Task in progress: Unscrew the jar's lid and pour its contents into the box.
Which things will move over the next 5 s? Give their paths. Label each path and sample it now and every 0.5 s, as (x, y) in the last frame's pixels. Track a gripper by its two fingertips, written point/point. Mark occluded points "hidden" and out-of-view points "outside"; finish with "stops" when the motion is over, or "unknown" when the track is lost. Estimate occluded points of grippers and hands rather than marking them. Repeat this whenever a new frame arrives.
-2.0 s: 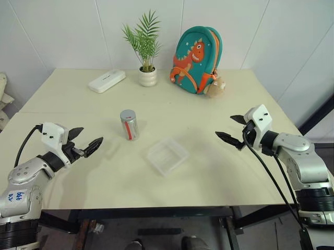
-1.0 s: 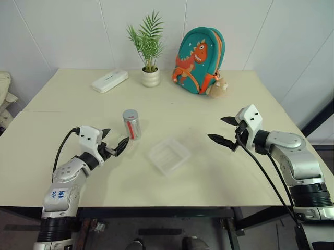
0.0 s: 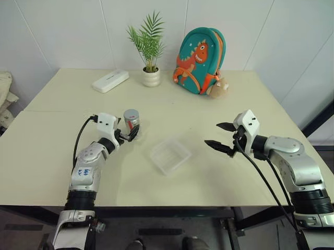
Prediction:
silver jar with red stripe: (133, 127) (133, 126) (132, 125) (135, 125) (148, 129) (153, 131) (154, 132) (154, 134) (153, 135) (153, 133) (159, 129)
round grey lid: (131, 115) (131, 114) (130, 113) (134, 112) (148, 115) (153, 117) (154, 117) (155, 119) (157, 122) (158, 120) (160, 114)
left gripper: (121, 118)/(139, 124) (127, 116)/(143, 122) (127, 115)/(140, 119) (133, 114)/(145, 122) (150, 118)/(158, 129) (154, 121)/(162, 133) (155, 121)/(163, 134) (156, 123)/(163, 136) (159, 125)/(163, 139) (159, 123)/(163, 137) (160, 118)/(168, 131)
right gripper: (216, 124)/(204, 141) (217, 123)/(204, 139) (212, 117)/(199, 133) (190, 106)/(174, 120) (162, 103)/(143, 117) (155, 107)/(137, 122) (153, 108)/(137, 121) (152, 111)/(140, 123) (153, 114)/(143, 130) (154, 113)/(144, 128) (156, 105)/(146, 118)

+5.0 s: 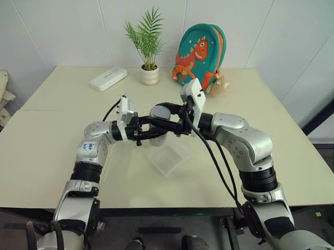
silver jar with red stripe: (159, 129) (157, 131) (156, 132) (157, 140) (153, 142) (142, 139) (145, 137) stops
round grey lid: (160, 114) (157, 115) (156, 116) (158, 124) (154, 127) (140, 124) (142, 123) (144, 122) (143, 123) (141, 122) (144, 122)
left gripper: (160, 118)/(168, 131) (158, 120)/(166, 132) (157, 121)/(166, 134) (158, 128)/(165, 141) (157, 131)/(164, 144) (146, 128)/(152, 140) (148, 127)/(154, 139) stops
right gripper: (156, 105)/(146, 118) (152, 107)/(144, 120) (149, 106)/(138, 125) (137, 103)/(127, 129) (141, 102)/(130, 126) (141, 101)/(129, 123) (131, 107)/(118, 130) (137, 105)/(122, 126) (143, 107)/(127, 128) (163, 105)/(150, 124) (146, 98)/(132, 119)

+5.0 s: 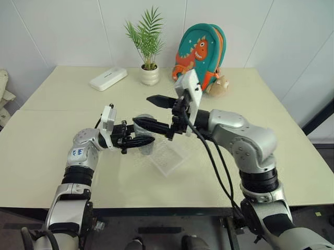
silver jar with red stripe: (145, 137) (146, 136) (146, 135) (146, 135) (148, 136) (153, 141) (153, 141) (152, 141) (151, 140) stops
round grey lid: (144, 122) (144, 120) (145, 120) (145, 120) (147, 122) (152, 126) (153, 127) (152, 126) (151, 125) stops
left gripper: (149, 126)/(155, 139) (150, 125)/(156, 137) (150, 124)/(156, 137) (150, 124)/(156, 137) (151, 126)/(158, 139) (157, 131)/(163, 145) (157, 131)/(163, 145) (156, 131)/(162, 145) (155, 129)/(161, 143) stops
right gripper: (146, 98)/(132, 119) (139, 104)/(126, 124) (145, 106)/(130, 126) (170, 107)/(157, 126) (156, 109)/(146, 131) (140, 111)/(133, 135) (136, 112)/(129, 135) (146, 112)/(139, 135) (148, 112)/(141, 136) (150, 112)/(142, 136) (147, 111)/(139, 134)

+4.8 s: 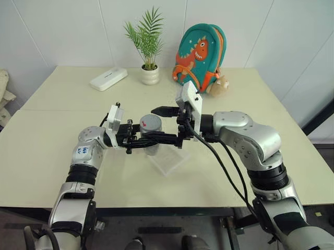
silver jar with red stripe: (151, 137) (151, 137) (151, 137) (151, 138) (151, 139) (151, 139) (151, 138) (152, 138) (151, 138) (151, 134) (144, 129)
round grey lid: (150, 122) (151, 122) (151, 122) (151, 123) (151, 124) (151, 124) (151, 123) (152, 123) (151, 123) (151, 119) (172, 128)
left gripper: (154, 128)/(160, 141) (154, 128)/(160, 141) (155, 128)/(161, 141) (155, 128)/(161, 141) (155, 128)/(160, 141) (154, 129)/(160, 142) (155, 128)/(161, 141) (155, 128)/(162, 141) (155, 128)/(161, 141) (155, 124)/(162, 137) (147, 118)/(154, 131)
right gripper: (151, 111)/(142, 135) (142, 109)/(134, 133) (149, 110)/(140, 132) (151, 111)/(142, 133) (150, 113)/(144, 130) (149, 115)/(145, 128) (149, 113)/(143, 131) (150, 112)/(143, 132) (148, 114)/(142, 131) (147, 111)/(142, 127) (168, 122)/(163, 134)

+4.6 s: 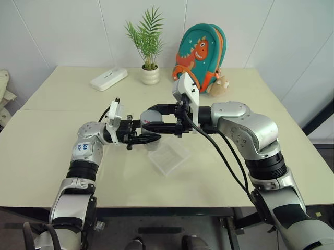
silver jar with red stripe: (151, 133) (142, 127) (132, 121) (125, 117) (128, 118) (142, 117) (161, 120) (175, 126) (172, 120) (154, 99) (145, 117)
round grey lid: (151, 118) (177, 131) (204, 144) (224, 158) (220, 159) stops
left gripper: (155, 123)/(162, 136) (146, 117)/(152, 130) (136, 112)/(143, 124) (128, 108)/(136, 120) (131, 109)/(139, 120) (146, 115)/(151, 113) (166, 125)/(172, 116) (181, 131)/(187, 129) (178, 124)/(183, 120) (153, 95)/(164, 100) (142, 108)/(154, 114)
right gripper: (147, 110)/(141, 126) (173, 124)/(168, 136) (200, 139)/(194, 147) (221, 153)/(214, 158) (225, 150)/(210, 157) (228, 151)/(217, 167) (228, 151)/(219, 173) (223, 147)/(214, 168) (220, 146)/(211, 167) (220, 147)/(212, 168) (218, 144)/(212, 165)

